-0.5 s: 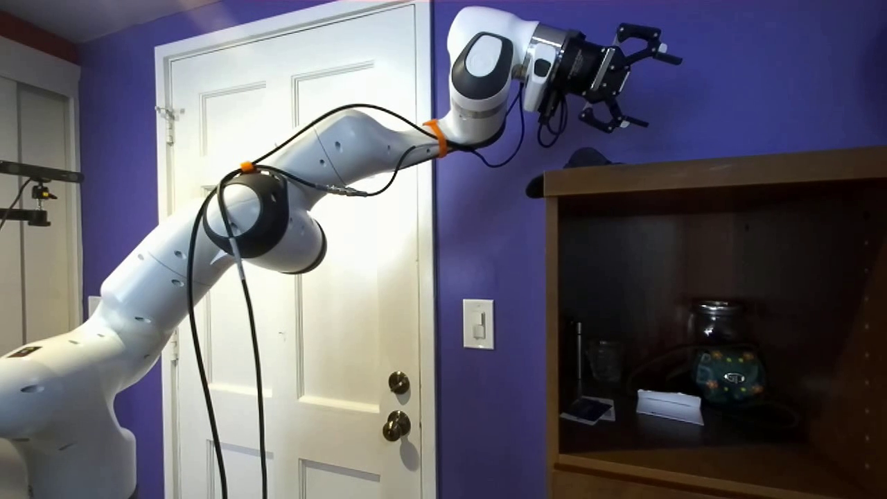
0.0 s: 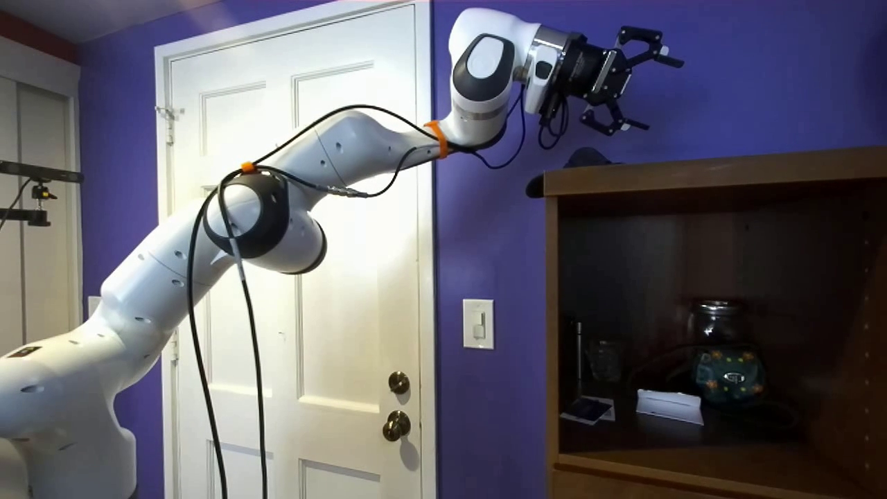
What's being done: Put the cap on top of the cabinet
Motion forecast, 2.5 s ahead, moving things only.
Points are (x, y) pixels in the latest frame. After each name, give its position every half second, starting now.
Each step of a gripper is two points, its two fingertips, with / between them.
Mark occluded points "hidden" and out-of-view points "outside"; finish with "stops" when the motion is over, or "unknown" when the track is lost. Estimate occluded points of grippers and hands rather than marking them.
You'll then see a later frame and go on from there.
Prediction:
gripper: (648, 123)/(677, 65) (642, 124)/(671, 68) (621, 98)/(641, 48) (594, 97)/(609, 63) (559, 105)/(570, 89) (534, 98)/(537, 95)

